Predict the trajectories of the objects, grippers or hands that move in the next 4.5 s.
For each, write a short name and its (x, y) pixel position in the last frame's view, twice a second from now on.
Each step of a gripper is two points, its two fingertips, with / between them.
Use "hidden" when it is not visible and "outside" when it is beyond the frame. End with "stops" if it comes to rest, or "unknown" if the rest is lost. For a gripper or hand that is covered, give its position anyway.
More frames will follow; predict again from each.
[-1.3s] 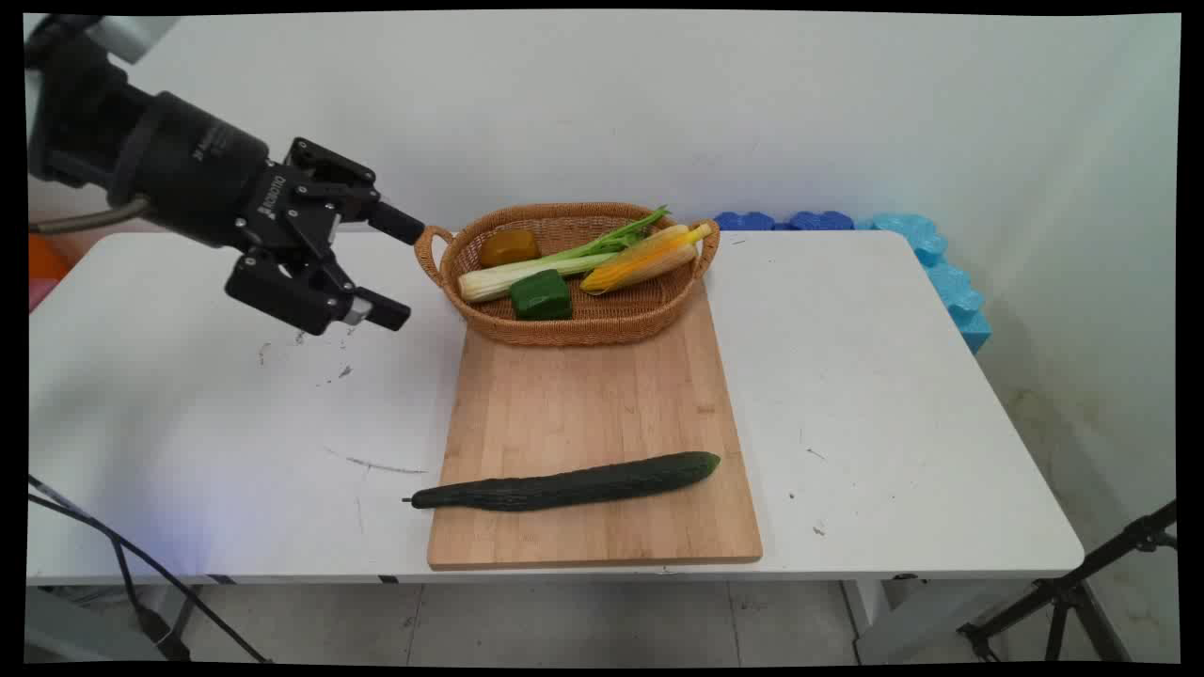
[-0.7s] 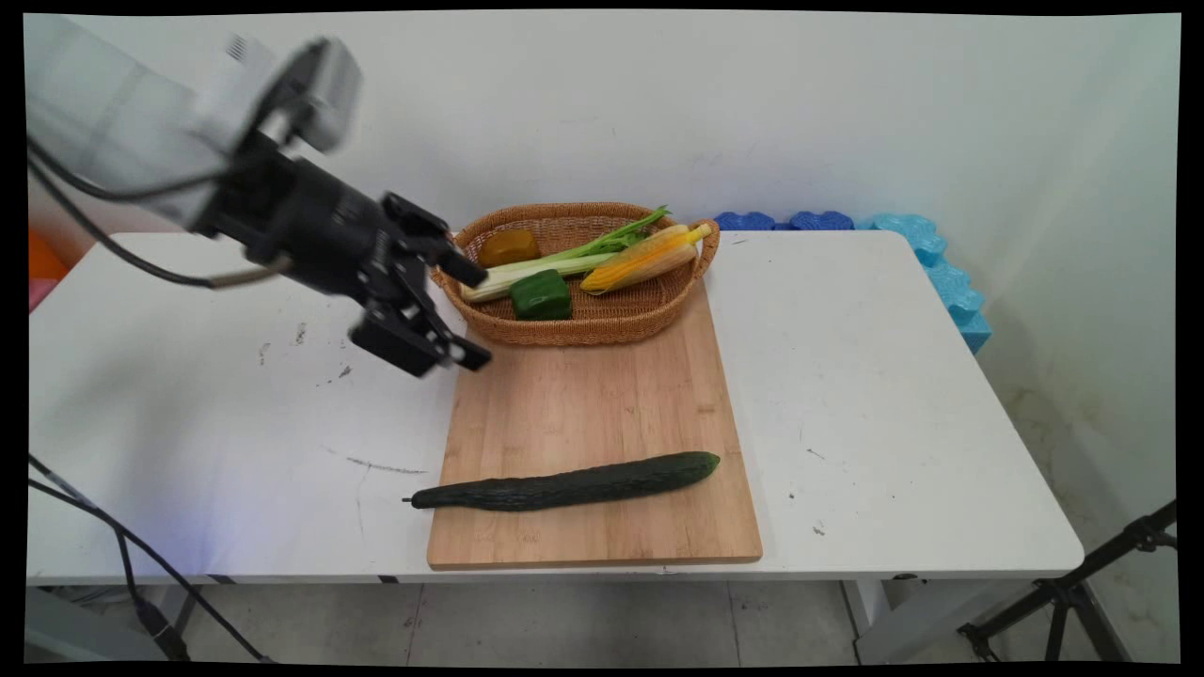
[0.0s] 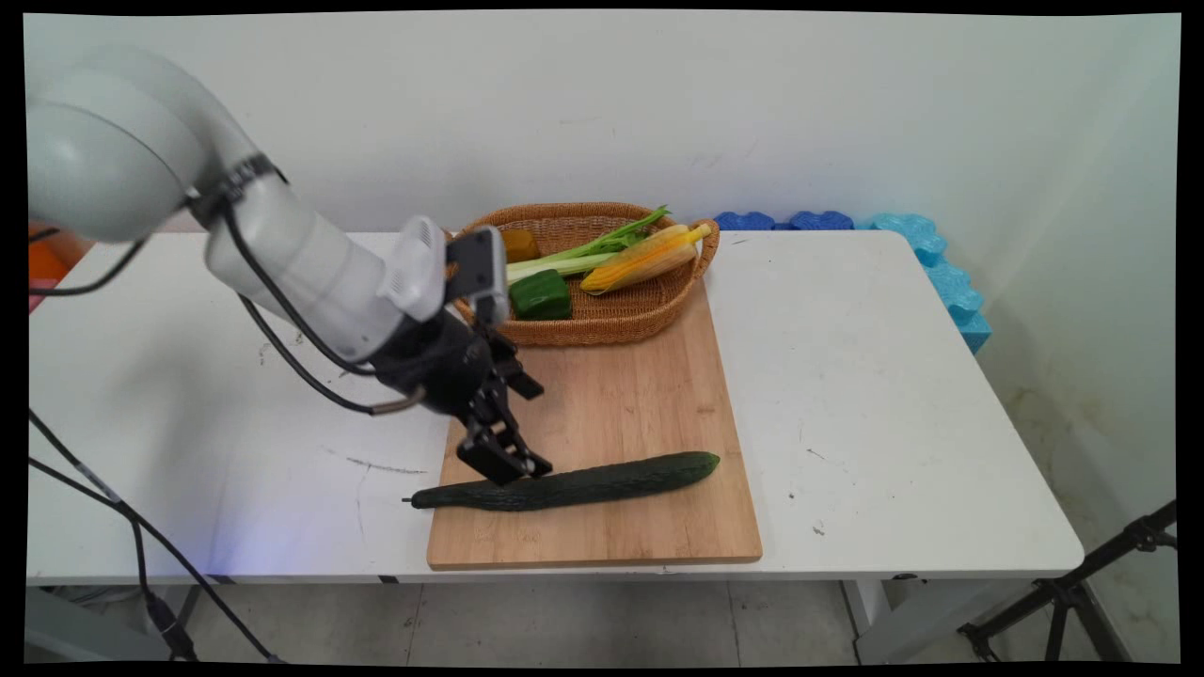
dark green cucumber: (566, 487) (566, 487) (566, 487) (566, 486) (568, 461) (562, 376) (561, 252) (539, 232) (523, 232) (517, 243)
black robot gripper: (547, 468)/(540, 389) (552, 503)/(550, 426) (564, 519)/(557, 440) (569, 505)/(566, 468) (568, 478)/(566, 448) (566, 389)/(562, 361) (557, 265)/(561, 243) (533, 234)/(539, 220) (522, 230)/(528, 219) (522, 242)/(528, 231)

